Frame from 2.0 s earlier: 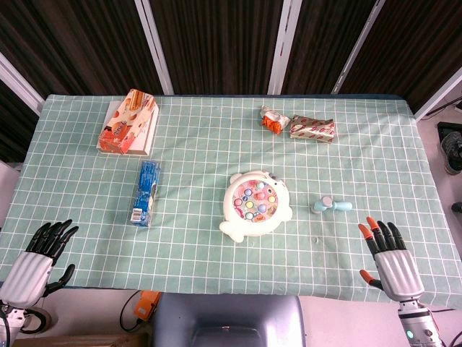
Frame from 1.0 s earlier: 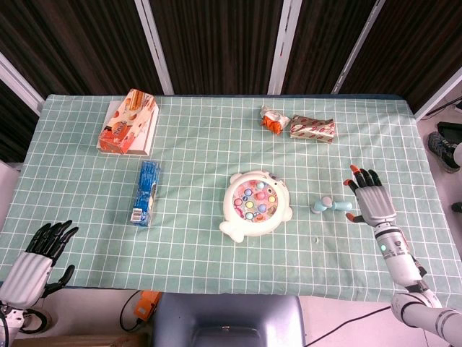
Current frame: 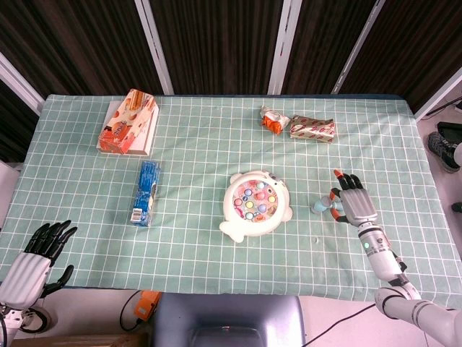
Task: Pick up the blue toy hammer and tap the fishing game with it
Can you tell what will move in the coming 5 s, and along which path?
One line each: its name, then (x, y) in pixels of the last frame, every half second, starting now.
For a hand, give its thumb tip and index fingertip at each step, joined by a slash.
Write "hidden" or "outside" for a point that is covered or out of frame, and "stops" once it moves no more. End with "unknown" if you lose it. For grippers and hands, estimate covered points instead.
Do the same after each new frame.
blue toy hammer: (331, 205) (331, 205) (330, 205) (331, 205) (332, 204) (333, 203) (333, 202) (336, 192) (316, 186) (287, 191) (281, 192)
right robot hand: (332, 210)/(331, 197) (330, 210)/(330, 197) (330, 210)/(330, 198) (330, 209)/(330, 197) (332, 208)/(332, 196) (332, 208)/(333, 195) (332, 207)/(333, 194) (335, 198)/(336, 186) (314, 192)/(314, 178) (282, 198)/(276, 182) (270, 201)/(264, 188)

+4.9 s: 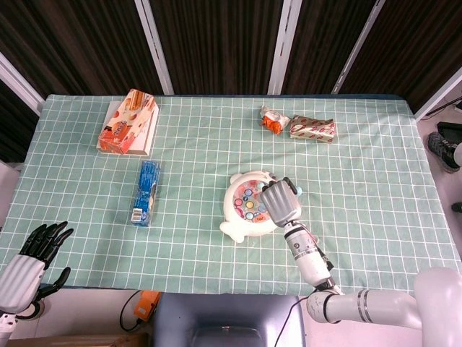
blue toy hammer: (282, 192) (281, 191) (277, 185) (279, 185) (289, 179) (332, 186) (342, 197) (343, 201) stops
right robot hand: (270, 202)/(264, 189) (269, 200)/(263, 187) (265, 192)/(261, 178) (267, 192)/(263, 178) (280, 188)/(276, 171) (328, 193)/(327, 177) (338, 202)/(338, 188) (340, 206)/(340, 191) (342, 207)/(344, 193) (346, 209)/(345, 191) (351, 210)/(350, 186)

